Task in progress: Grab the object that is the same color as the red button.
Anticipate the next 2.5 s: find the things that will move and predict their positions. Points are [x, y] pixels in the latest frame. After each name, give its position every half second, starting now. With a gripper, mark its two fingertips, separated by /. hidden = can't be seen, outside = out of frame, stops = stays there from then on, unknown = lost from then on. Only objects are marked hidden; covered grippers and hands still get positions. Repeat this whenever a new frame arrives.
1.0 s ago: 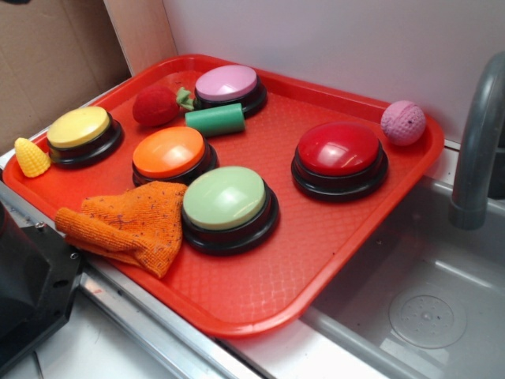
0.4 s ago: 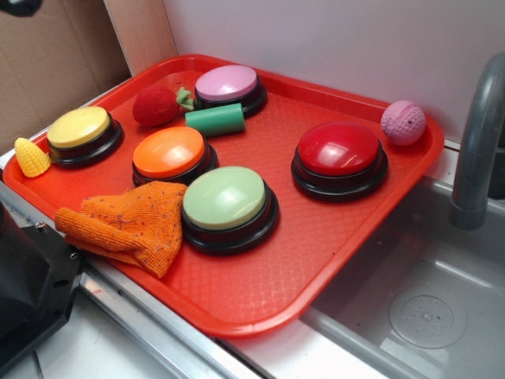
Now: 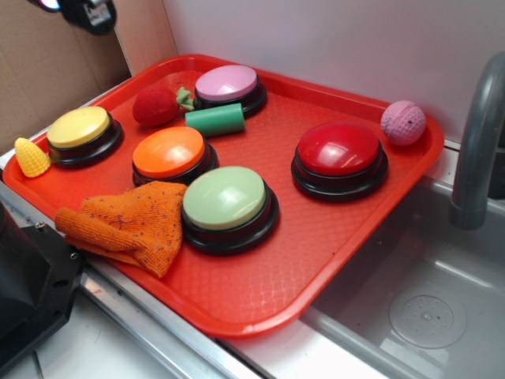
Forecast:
red plush strawberry: [160, 106] [160, 106] [159, 105] [155, 104] [151, 100] [147, 94]
robot's right gripper: [64, 14]/[103, 31] [118, 48]/[151, 67] [146, 84]/[177, 102] [145, 94]/[175, 111] [146, 107]/[167, 119] [145, 103]/[164, 113]

